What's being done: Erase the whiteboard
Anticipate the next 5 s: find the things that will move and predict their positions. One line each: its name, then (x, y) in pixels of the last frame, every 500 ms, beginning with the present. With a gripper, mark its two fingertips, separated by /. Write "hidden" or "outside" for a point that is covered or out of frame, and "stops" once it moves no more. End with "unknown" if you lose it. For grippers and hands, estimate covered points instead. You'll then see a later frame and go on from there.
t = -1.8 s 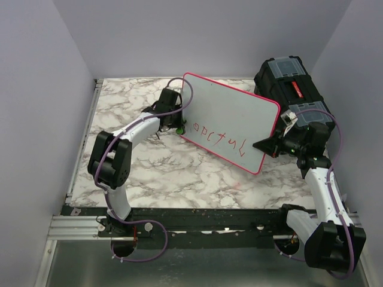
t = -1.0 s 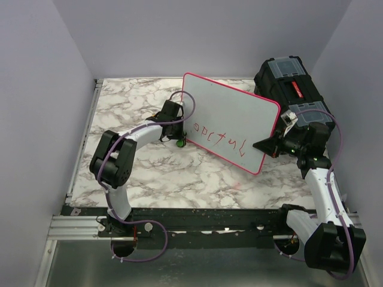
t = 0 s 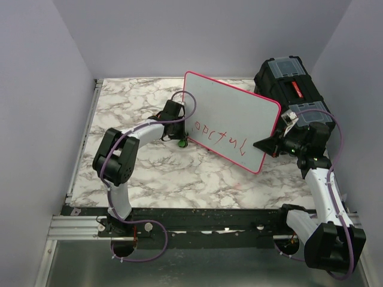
green eraser: (183, 142) (186, 120) (183, 135) (185, 122) (188, 140) (194, 138) (188, 130) (191, 142) (188, 128) (193, 132) (197, 126)
robot's left gripper: (186, 137)/(186, 137) (188, 115)/(188, 115) (185, 130)/(186, 130) (188, 117)/(188, 117) (191, 134)/(192, 134) (196, 133)/(197, 133) (189, 118)/(190, 118) (195, 141)/(195, 141) (189, 120)/(190, 120) (199, 128)/(200, 128) (200, 120)/(200, 120)

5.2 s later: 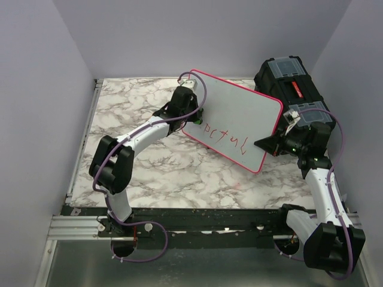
red-framed whiteboard: (230, 119) (230, 118) (228, 120) (228, 122) (228, 120) (228, 120) (226, 123) (218, 131) (218, 130) (219, 128) (222, 125)
green eraser: (198, 120) (199, 142) (192, 117) (185, 128) (192, 145) (207, 141) (193, 133) (181, 128) (182, 139) (194, 148) (198, 136)
robot's left gripper: (200, 113)/(201, 113) (201, 137)/(201, 137) (194, 114)/(194, 114) (186, 126)/(186, 126) (193, 140)/(193, 140) (211, 138)/(211, 138) (191, 126)/(192, 126) (183, 125)/(183, 125) (180, 138)/(180, 138) (194, 149)/(194, 149) (199, 127)/(199, 127)

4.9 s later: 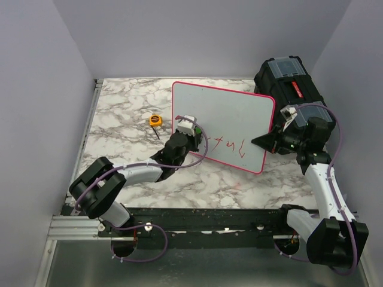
red-framed whiteboard: (221, 126) (223, 125) (223, 124) (225, 123) (225, 121) (225, 121) (226, 120) (226, 120) stops
green eraser: (197, 135) (199, 140) (202, 136) (203, 134) (197, 147) (198, 126) (197, 143) (199, 137) (199, 122) (199, 138) (210, 132)
robot's left gripper: (199, 133)/(199, 133) (200, 134)/(200, 134) (203, 135)/(203, 135) (206, 132)/(206, 133) (198, 146)/(198, 146) (200, 125)/(201, 125) (200, 146)/(200, 146) (202, 125)/(203, 125) (201, 122)/(201, 122) (200, 139)/(201, 139) (215, 131)/(216, 131)

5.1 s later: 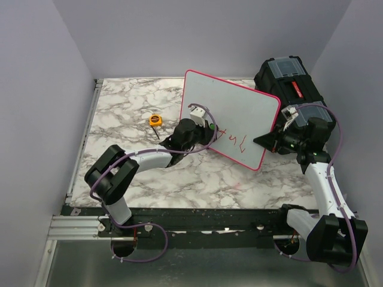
red-framed whiteboard: (228, 118) (228, 118) (229, 117) (228, 117) (228, 117) (229, 117) (230, 116) (229, 116) (220, 128) stops
green eraser: (212, 130) (203, 129) (212, 136) (208, 127) (220, 130) (217, 133) (227, 135) (215, 129) (214, 129) (218, 141) (214, 152)
robot's left gripper: (214, 130)/(214, 130) (206, 129)/(206, 129) (214, 135)/(214, 135) (210, 126)/(210, 126) (223, 129)/(223, 129) (219, 133)/(219, 133) (227, 135)/(228, 135) (216, 128)/(216, 129) (215, 128)/(216, 128) (216, 140)/(217, 140) (213, 153)/(213, 154)

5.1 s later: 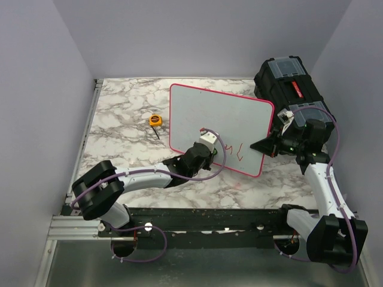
red-framed whiteboard: (219, 129) (219, 128) (220, 127) (221, 125) (222, 124) (223, 123) (224, 122) (224, 121) (226, 120) (227, 119) (228, 117)
green eraser: (213, 154) (214, 153) (207, 160) (204, 150) (216, 153) (195, 150) (217, 146) (211, 144) (208, 143) (221, 143) (223, 143)
robot's left gripper: (212, 154)/(212, 154) (219, 143)/(220, 143) (205, 163)/(206, 163) (206, 148)/(206, 148) (220, 155)/(221, 155) (192, 148)/(192, 148) (219, 145)/(219, 145) (216, 143)/(216, 144) (204, 143)/(204, 143) (226, 143)/(227, 143) (203, 140)/(204, 140)

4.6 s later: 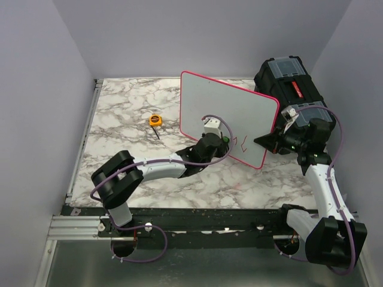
red-framed whiteboard: (227, 118) (228, 117) (229, 115) (230, 115) (230, 114) (229, 115) (221, 125) (221, 127) (224, 122) (226, 120) (226, 120)
green eraser: (224, 143) (222, 143) (226, 143) (225, 144) (223, 144) (224, 137) (236, 114) (243, 141) (219, 145) (231, 144) (245, 141)
robot's left gripper: (225, 143)/(225, 143) (205, 140)/(205, 140) (228, 143)/(228, 143) (215, 141)/(215, 141) (214, 144)/(215, 144) (225, 137)/(226, 137) (235, 104)/(236, 104) (244, 138)/(244, 138) (217, 145)/(218, 145) (229, 138)/(230, 138) (242, 143)/(242, 143)

